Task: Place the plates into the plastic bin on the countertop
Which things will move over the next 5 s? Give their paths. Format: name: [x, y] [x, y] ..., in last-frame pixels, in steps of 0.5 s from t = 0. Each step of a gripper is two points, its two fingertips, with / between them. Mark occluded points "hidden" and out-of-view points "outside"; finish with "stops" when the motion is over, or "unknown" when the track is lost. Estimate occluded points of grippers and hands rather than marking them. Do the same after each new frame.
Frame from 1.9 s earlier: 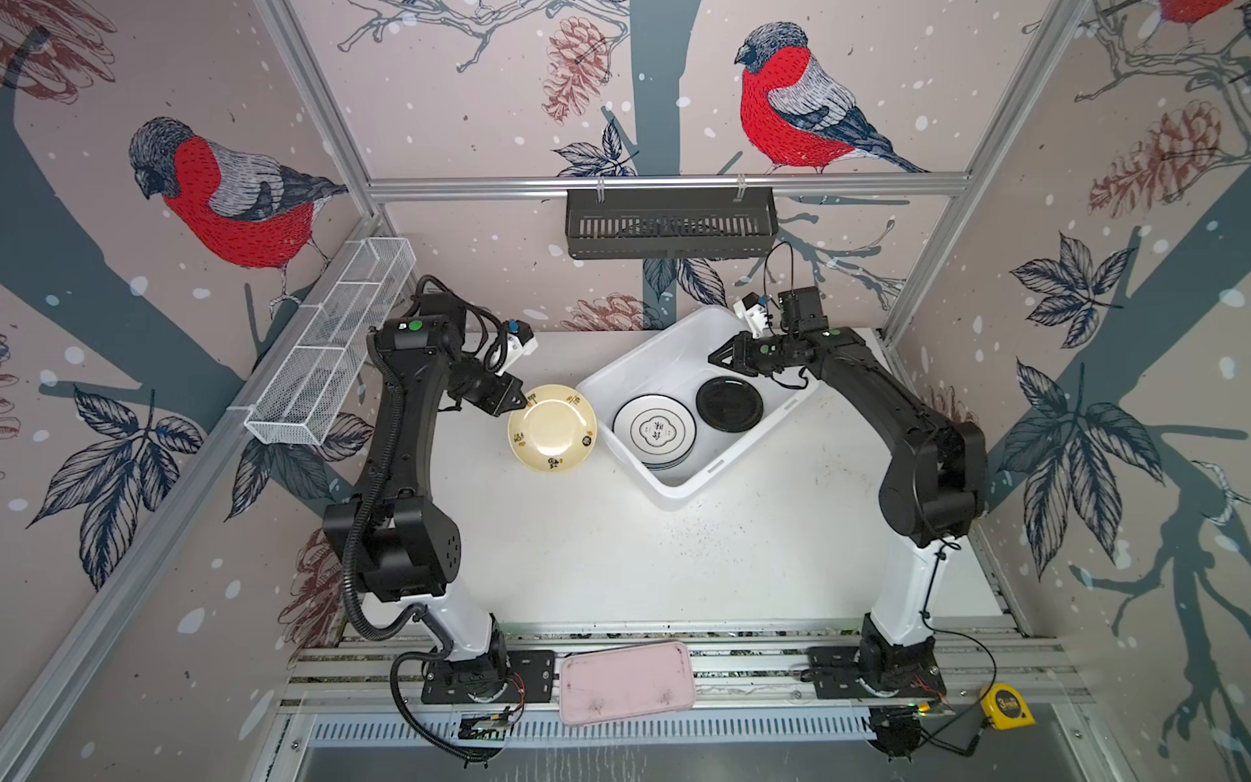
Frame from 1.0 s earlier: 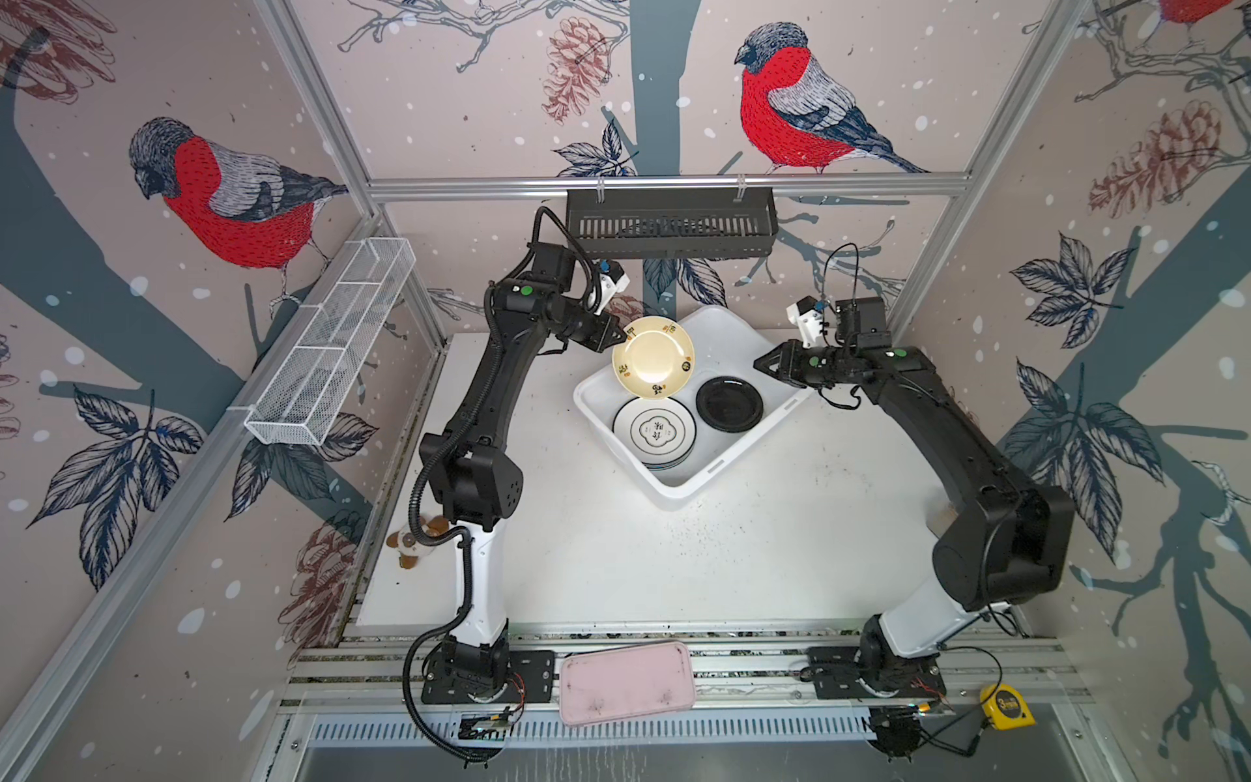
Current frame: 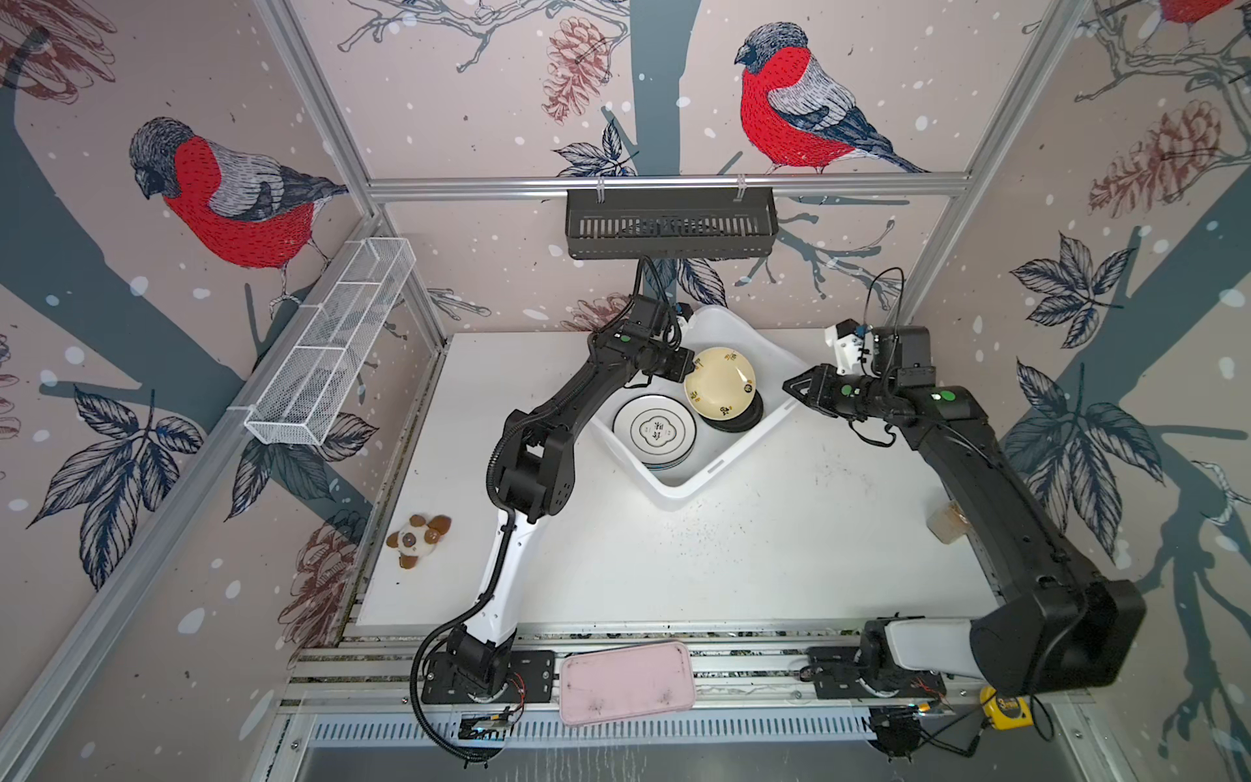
robot's left gripper: [694, 367]/[695, 368] [700, 376]/[701, 377] [703, 381]/[705, 381] [704, 382]/[705, 382] [705, 383]/[706, 383] [704, 383]/[706, 383] [705, 378]/[706, 378] [705, 382]/[707, 383] [704, 387]/[707, 388] stops

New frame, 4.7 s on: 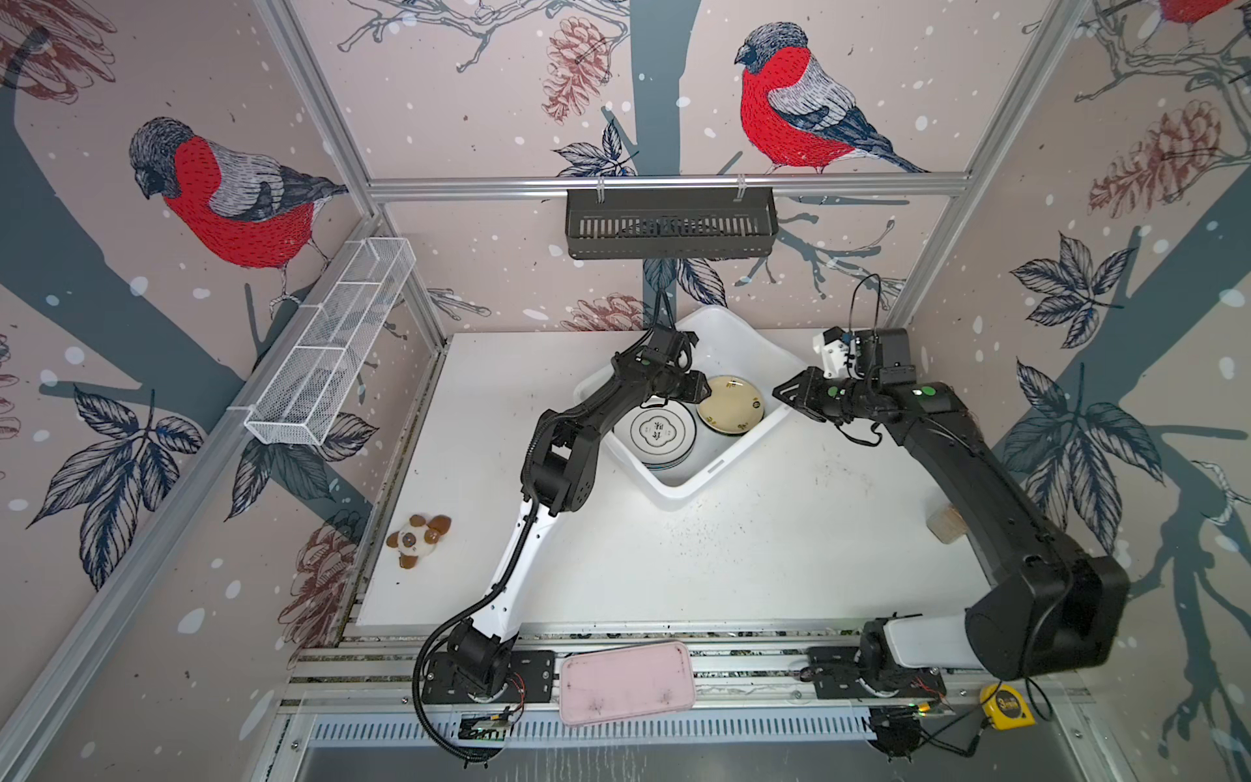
robot's left gripper: [698, 391]/[712, 393] [700, 392]/[715, 394] [694, 373]/[713, 377] [662, 338]/[690, 348] [567, 333]/[604, 342] [473, 382]/[520, 375] [464, 426]/[509, 412] [469, 432]/[515, 418] [472, 455]/[520, 448] [485, 459]/[532, 456] [487, 436]/[533, 434]
robot's right gripper: [773, 392]/[780, 396] [773, 392]/[780, 397] [774, 377]/[785, 384] [808, 352]/[828, 365] [825, 340]/[863, 361] [832, 355]/[877, 368] [847, 394]/[897, 406] [849, 433]/[898, 448] [847, 438]/[895, 452] [845, 441]/[893, 453] [826, 431]/[873, 438]

